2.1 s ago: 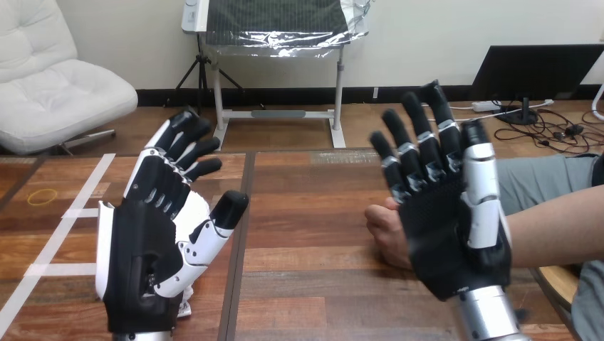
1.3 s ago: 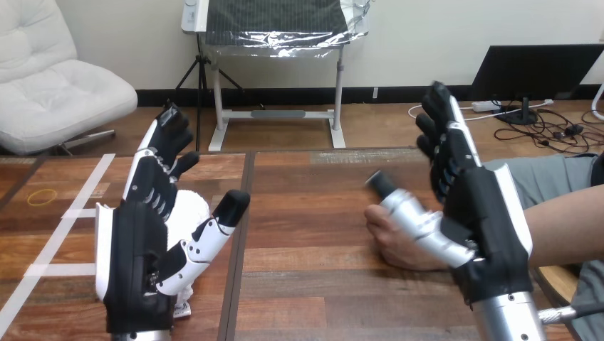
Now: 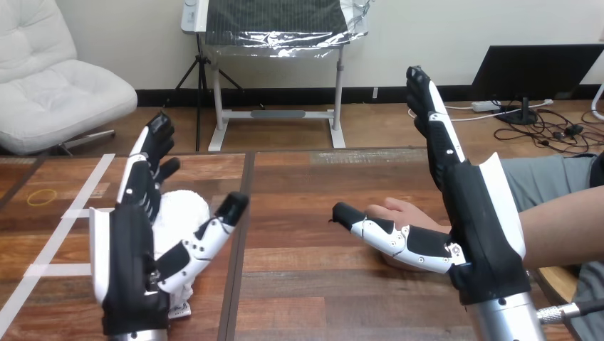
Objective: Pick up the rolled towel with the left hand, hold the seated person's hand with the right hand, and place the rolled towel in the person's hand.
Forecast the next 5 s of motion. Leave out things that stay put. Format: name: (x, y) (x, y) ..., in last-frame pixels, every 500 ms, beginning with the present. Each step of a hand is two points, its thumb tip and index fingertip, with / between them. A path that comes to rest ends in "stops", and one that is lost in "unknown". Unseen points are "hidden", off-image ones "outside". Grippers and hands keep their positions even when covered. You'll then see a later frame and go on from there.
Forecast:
rolled white towel: (173, 251) (173, 251) (173, 251) (173, 251) (173, 251) (173, 251) (173, 251) (174, 251) (180, 249) (183, 248) (186, 247)
left robot hand: (240, 197)/(162, 116) (245, 216)/(153, 133) (217, 220)/(104, 147) (186, 210)/(73, 146) (187, 207)/(82, 155) (188, 204)/(92, 164) (192, 203)/(106, 176) (211, 213)/(139, 196) (223, 216)/(158, 201) (225, 222)/(164, 202) (225, 235)/(168, 206)
right robot hand: (336, 210)/(413, 69) (334, 214)/(412, 70) (333, 215)/(411, 71) (330, 217)/(408, 73) (330, 217)/(407, 74) (330, 217)/(406, 75) (330, 218)/(406, 75) (329, 218)/(404, 75) (329, 219)/(402, 77) (329, 220)/(400, 79) (329, 222)/(399, 81)

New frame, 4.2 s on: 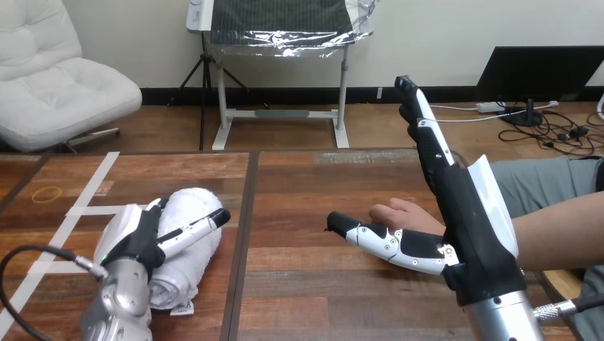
rolled white towel: (182, 249) (184, 247) (187, 246) (189, 245) (188, 245) (187, 245) (192, 242) (201, 239) (210, 235) (227, 221) (241, 196)
left robot hand: (226, 215)/(162, 200) (225, 228)/(166, 203) (224, 241)/(169, 207) (224, 253)/(173, 211) (218, 257)/(171, 208) (211, 261)/(169, 204) (211, 257)/(173, 203) (225, 251)/(184, 203) (237, 239)/(189, 206) (254, 224)/(202, 195) (270, 203)/(214, 168)
right robot hand: (329, 219)/(401, 78) (329, 221)/(400, 80) (329, 223)/(398, 82) (329, 224)/(396, 84) (330, 224)/(396, 84) (330, 223)/(396, 84) (331, 221)/(397, 82) (332, 221)/(398, 84) (334, 224)/(401, 89) (336, 225)/(403, 93) (349, 226)/(410, 96)

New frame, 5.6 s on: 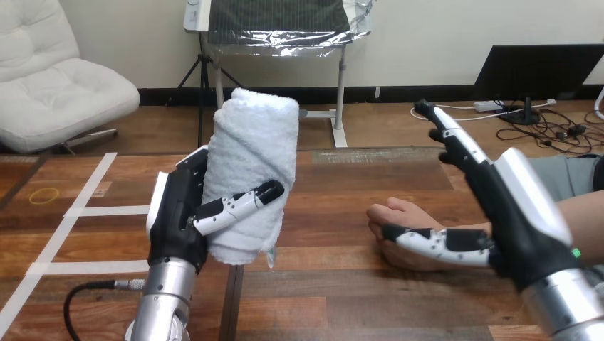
left robot hand: (279, 187)/(222, 147) (281, 184)/(224, 142) (282, 182)/(224, 141) (282, 181)/(225, 140) (280, 179)/(223, 138) (278, 180)/(222, 138) (277, 180)/(221, 138) (277, 180)/(221, 138) (278, 180)/(222, 138) (279, 183)/(223, 141) (282, 195)/(233, 154)
right robot hand: (384, 231)/(417, 105) (412, 246)/(421, 126) (442, 263)/(434, 157) (472, 281)/(447, 187) (491, 297)/(461, 212) (495, 300)/(467, 219) (496, 297)/(474, 219) (496, 297)/(477, 222) (494, 293)/(477, 225) (490, 291)/(476, 226) (487, 290)/(475, 227)

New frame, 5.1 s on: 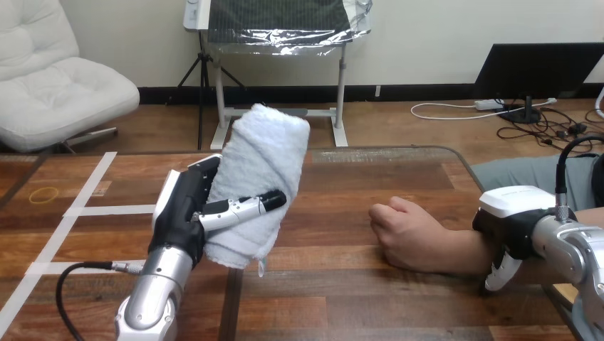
rolled white towel: (257, 187) (268, 195) (280, 204) (288, 208) (294, 211) (302, 213) (309, 215) (301, 203) (300, 191) stops
left robot hand: (283, 198)/(236, 157) (294, 208)/(251, 165) (305, 218)/(265, 173) (312, 225)/(276, 175) (317, 231)/(286, 176) (323, 235)/(297, 176) (328, 239)/(308, 176) (320, 228)/(303, 163) (320, 217)/(302, 150) stops
right robot hand: (487, 289)/(475, 227) (484, 290)/(474, 227) (482, 292)/(474, 227) (484, 291)/(477, 224) (487, 289)/(481, 220) (480, 278)/(476, 207) (474, 268)/(471, 193) (470, 262)/(467, 187) (470, 256)/(467, 181) stops
person's hand: (393, 201)/(373, 215) (393, 201)/(372, 216) (393, 202)/(372, 216) (387, 209)/(369, 214) (379, 217)/(365, 210) (368, 206)/(347, 198) (357, 196)/(328, 187) (352, 187)/(323, 173) (353, 177)/(324, 161) stops

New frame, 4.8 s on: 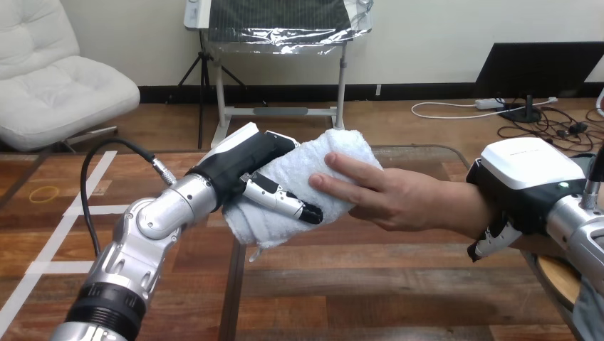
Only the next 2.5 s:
rolled white towel: (302, 188) (303, 193) (304, 198) (309, 196) (314, 185) (320, 175)
left robot hand: (322, 216)/(304, 148) (321, 221)/(306, 153) (320, 227)/(308, 157) (328, 226)/(311, 156) (322, 220)/(306, 142) (305, 212)/(294, 136)
right robot hand: (472, 254)/(468, 179) (473, 258)/(468, 182) (475, 261)/(467, 185) (476, 257)/(460, 181) (480, 251)/(456, 155) (486, 238)/(462, 134)
person's hand: (354, 174)/(326, 158) (354, 178)/(325, 163) (354, 181)/(325, 168) (355, 176)/(325, 163) (360, 167)/(329, 152) (363, 159)/(333, 142)

